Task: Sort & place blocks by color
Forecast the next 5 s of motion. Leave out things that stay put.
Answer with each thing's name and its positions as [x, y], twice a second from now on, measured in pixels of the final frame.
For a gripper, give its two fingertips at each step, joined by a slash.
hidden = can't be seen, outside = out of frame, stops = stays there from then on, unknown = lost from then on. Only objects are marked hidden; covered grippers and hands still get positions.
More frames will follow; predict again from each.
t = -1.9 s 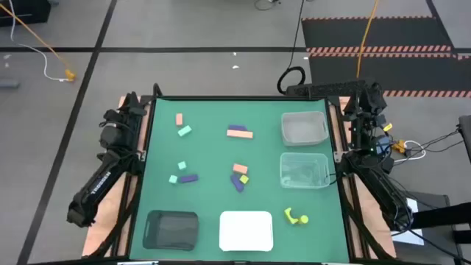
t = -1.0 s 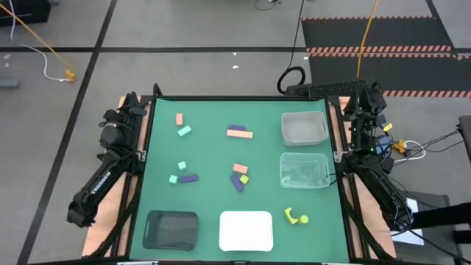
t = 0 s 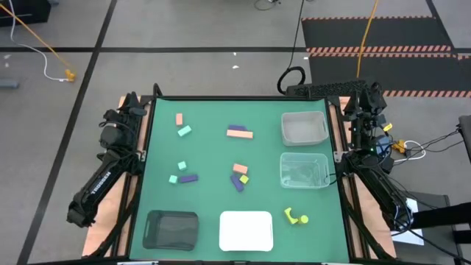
robot's left gripper: [131, 94]/[135, 92] [131, 94]/[135, 92] [131, 94]/[135, 92] [131, 94]/[135, 92] [131, 94]/[135, 92] [141, 94]/[141, 93] [139, 98]/[137, 102] [149, 97]/[146, 103] [180, 100]/[178, 103] [199, 110]/[200, 112] [201, 123]/[204, 125]

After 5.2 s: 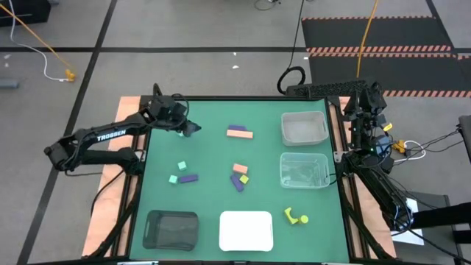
mint green rectangular block: [184, 130] [184, 130] [184, 130] [184, 130] [184, 130] [184, 130] hidden hidden hidden [215, 112] [220, 121]
robot's left gripper: [197, 126]/[201, 128] [184, 111]/[189, 116] [183, 122]/[188, 127] [185, 125]/[191, 128] [182, 123]/[189, 126] [179, 127]/[189, 130] [180, 129]/[188, 132] [179, 131]/[187, 135] [184, 129]/[188, 131] [205, 114]/[208, 116] [221, 124]/[222, 127]

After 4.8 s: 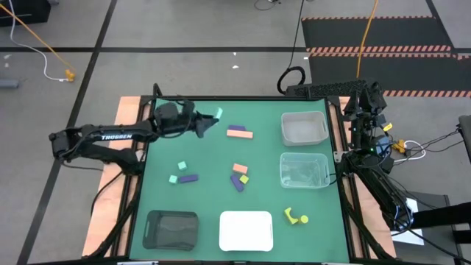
mint green rectangular block: [218, 115] [224, 131] [222, 143] [222, 150] [221, 157] [223, 161] [226, 162] [221, 181] [191, 214] [171, 232] hidden
robot's left gripper: [217, 118]/[219, 120] [223, 135]/[224, 138] [222, 146]/[223, 150] [221, 161]/[221, 164] [221, 163]/[221, 167] [221, 159]/[221, 163] [223, 151]/[222, 154] [221, 186]/[221, 189] [188, 225]/[191, 227] [165, 232]/[170, 235] [164, 234]/[174, 239]
robot's right gripper: [353, 91]/[361, 90] [353, 91]/[361, 90] [353, 91]/[361, 90] [359, 92]/[354, 91] [350, 96]/[342, 94] [339, 107]/[331, 104] [334, 99]/[328, 97] [314, 99]/[310, 98] [288, 114]/[286, 113] [274, 132]/[272, 129] [274, 132]/[271, 132]

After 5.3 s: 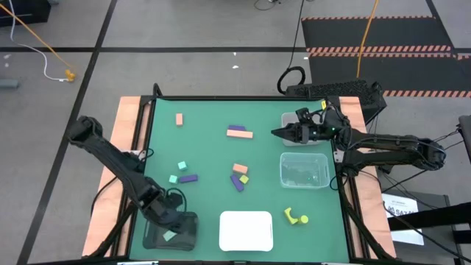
purple rectangular block: [188, 178] hidden hidden hidden hidden hidden [239, 131] [247, 131] stops
robot's left gripper: [172, 228]/[181, 232] [200, 187]/[205, 196] [194, 172]/[195, 183] [189, 171]/[190, 181] [192, 181]/[192, 183] [226, 158]/[226, 160] [241, 127]/[241, 130] [249, 130]/[250, 132] stops
robot's right gripper: [274, 131]/[271, 131] [273, 129]/[272, 126] [273, 128]/[272, 124] [272, 125]/[273, 120] [272, 126]/[272, 121] [269, 123]/[271, 118] [262, 129]/[264, 120] [251, 128]/[253, 118] [249, 132]/[250, 123] [250, 131]/[250, 126] [245, 134]/[245, 128]

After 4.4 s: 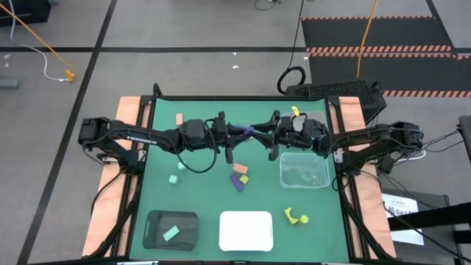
purple rectangular block: [247, 132] [248, 133] [248, 134] [249, 135] hidden hidden hidden [294, 135] stops
robot's left gripper: [250, 132]/[251, 135] [251, 133]/[251, 136] [250, 133]/[251, 136] [249, 136]/[250, 141] [243, 133]/[245, 137] [241, 123]/[243, 127] [233, 138]/[234, 143] [235, 153]/[235, 159] [238, 164]/[238, 169] [241, 168]/[241, 173] [242, 165]/[242, 166]
robot's right gripper: [250, 131]/[250, 126] [247, 134]/[247, 128] [243, 132]/[244, 129] [246, 130]/[247, 128] [271, 122]/[272, 120] [290, 119]/[291, 118] [289, 119]/[297, 115] [286, 122]/[296, 116] [284, 128]/[292, 122] stops

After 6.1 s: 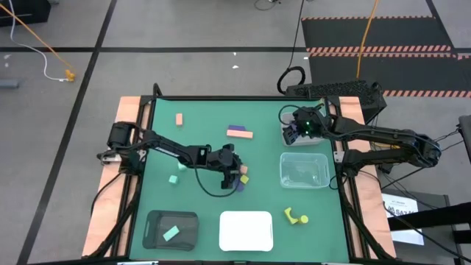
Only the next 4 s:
salmon rectangular block: [240, 169] [240, 169] [241, 169] [245, 152] [249, 135] [251, 126] [252, 127] [253, 128] [264, 131]
robot's left gripper: [242, 164]/[242, 174] [239, 163]/[239, 173] [238, 167]/[238, 174] [247, 150]/[248, 155] [252, 126]/[254, 131] [252, 127]/[254, 132] [253, 129]/[254, 135] [253, 129]/[254, 137] [252, 129]/[255, 141]
robot's right gripper: [282, 128]/[290, 122] [281, 127]/[289, 121] [281, 126]/[289, 121] [276, 121]/[284, 116] [264, 128]/[264, 118] [256, 132]/[256, 121] [250, 130]/[248, 124] [251, 129]/[250, 125] [262, 129]/[262, 125]

